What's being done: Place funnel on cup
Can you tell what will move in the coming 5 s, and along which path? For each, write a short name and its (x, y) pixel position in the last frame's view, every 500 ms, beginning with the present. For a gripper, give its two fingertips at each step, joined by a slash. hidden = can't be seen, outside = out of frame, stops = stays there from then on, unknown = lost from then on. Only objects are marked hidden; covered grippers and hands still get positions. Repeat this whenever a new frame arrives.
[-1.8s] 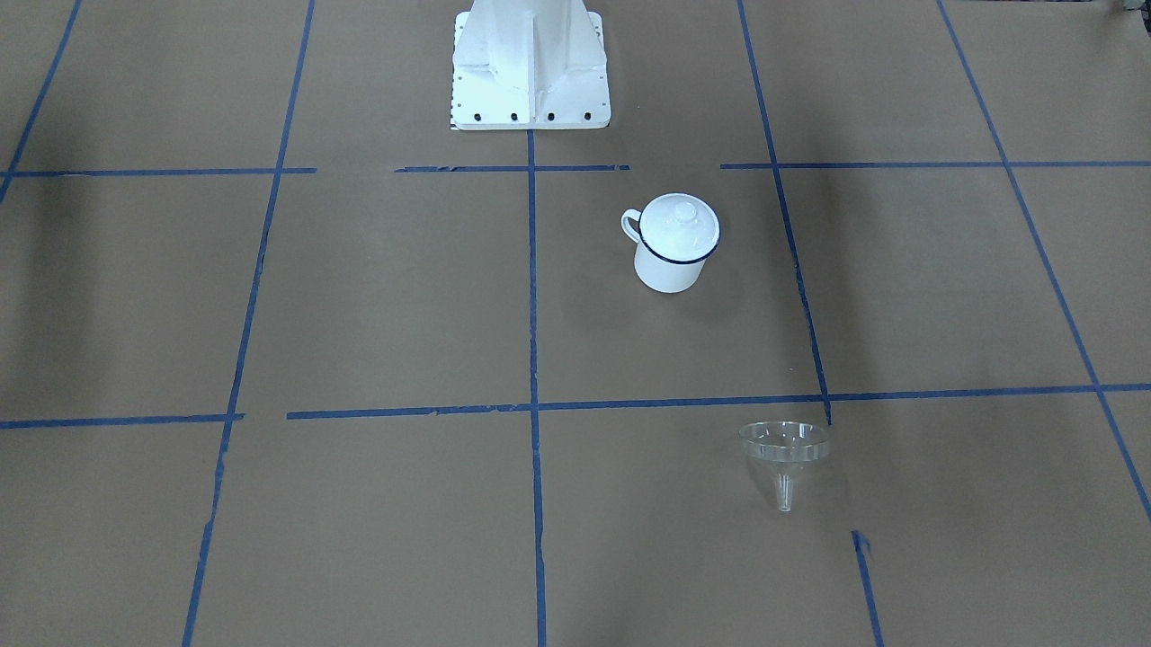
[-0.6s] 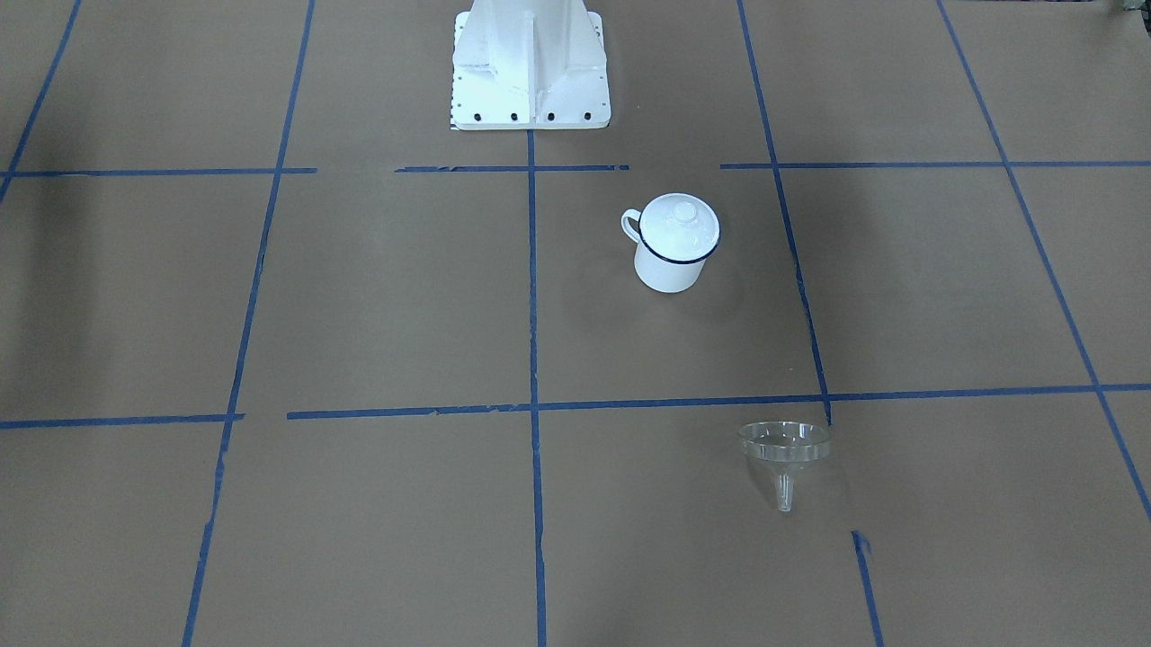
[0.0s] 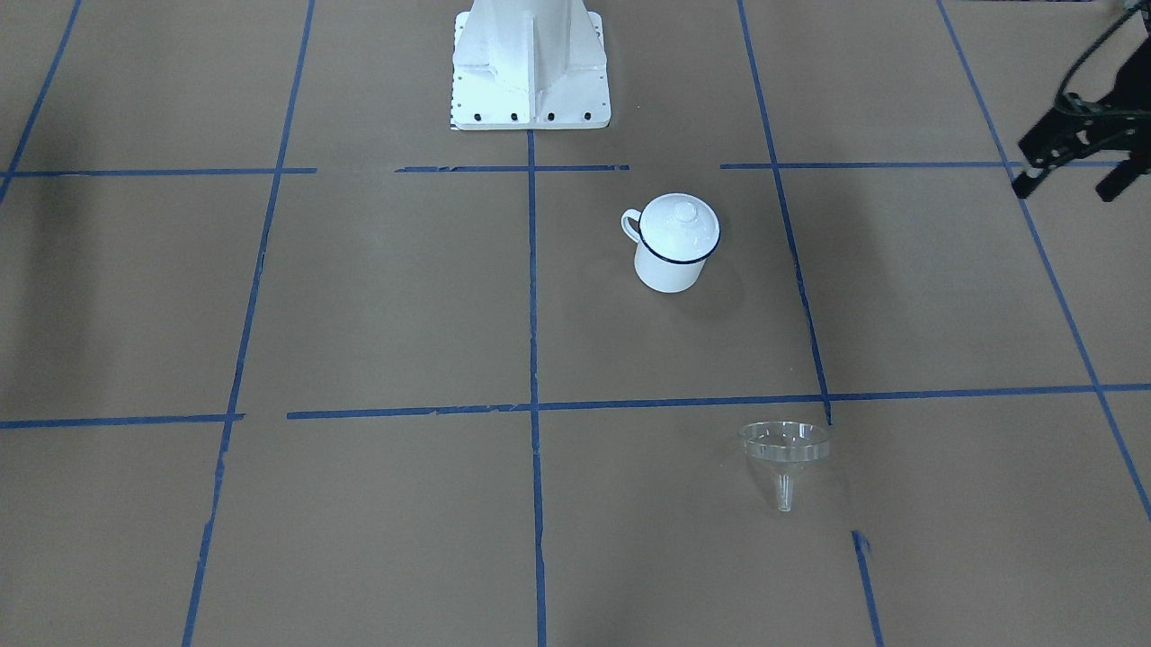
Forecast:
white round lid: (680, 225) (680, 225) (680, 225) (680, 225) (680, 225) (680, 225) (680, 225) (680, 225) (681, 222) (683, 214) (700, 207)
robot's left gripper: (1100, 199)/(1022, 196) (934, 172)/(862, 168) (817, 185)/(746, 184) (757, 203)/(689, 201) (730, 205)/(666, 206) (720, 208)/(660, 210) (713, 208)/(659, 210) (708, 208)/(659, 210) (704, 209)/(661, 211) (692, 207)/(669, 208) (706, 183)/(682, 184)

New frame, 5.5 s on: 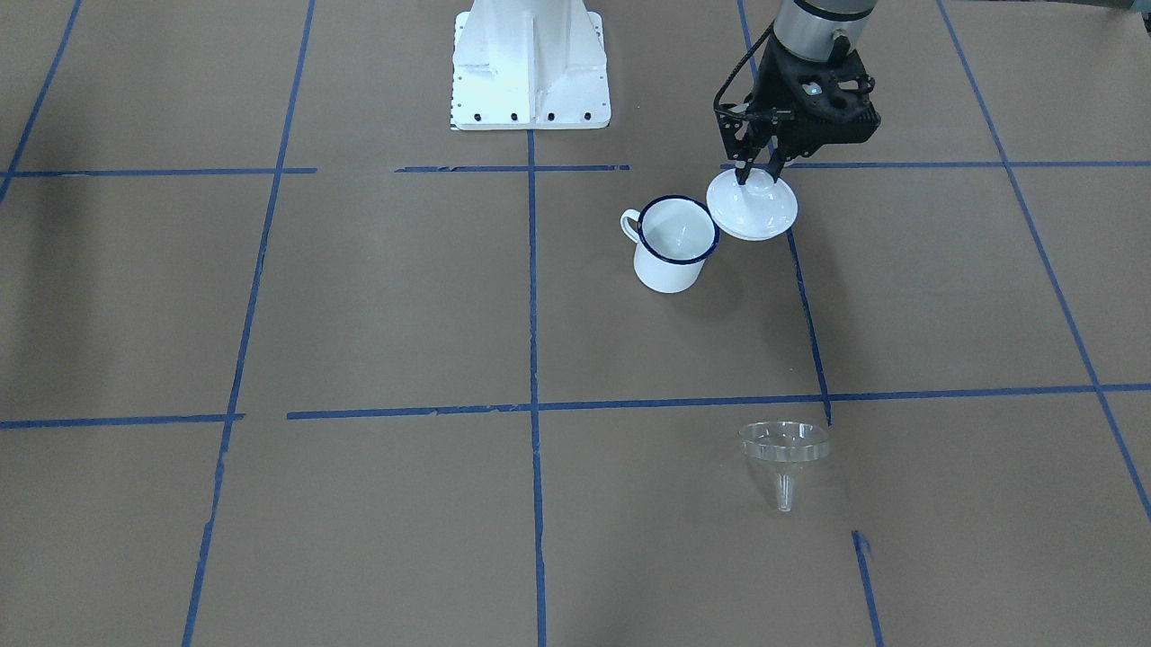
white round lid: (752, 203) (793, 215) (787, 252) (782, 289) (774, 308) stops
robot's left gripper: (768, 181)/(742, 182) (810, 197)/(784, 197) (806, 253)/(783, 253) (797, 276)/(774, 276) (795, 286)/(766, 286) (814, 278)/(752, 276) (836, 304)/(781, 323) (812, 383)/(788, 424) (788, 410)/(769, 452) (793, 434)/(776, 472) (800, 469)/(797, 477)

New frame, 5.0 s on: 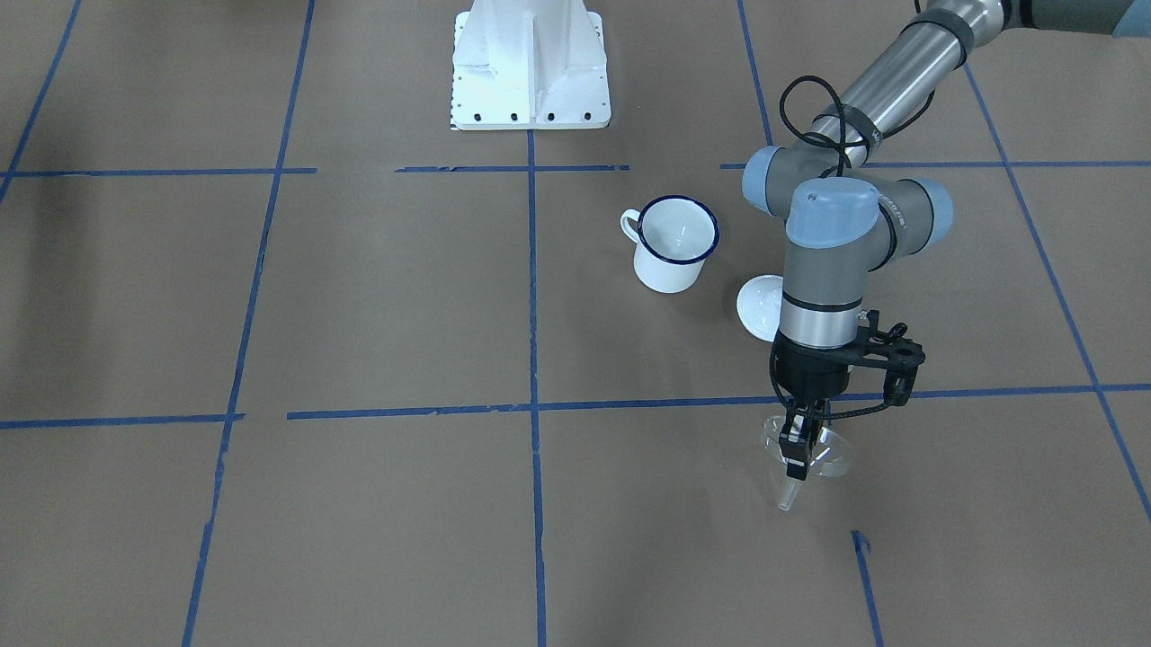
clear funnel: (804, 455) (815, 373) (826, 292) (803, 217) (727, 167) (707, 188) (691, 208) (680, 223) stops
robot's left gripper: (800, 470)/(797, 477) (815, 460)/(814, 464) (826, 345)/(824, 347) (769, 217)/(765, 220) (684, 179)/(680, 181) (668, 202)/(663, 205) (671, 214)/(649, 226) (689, 196)/(630, 224) (815, 230)/(741, 246) (1122, 319)/(1033, 327) outside

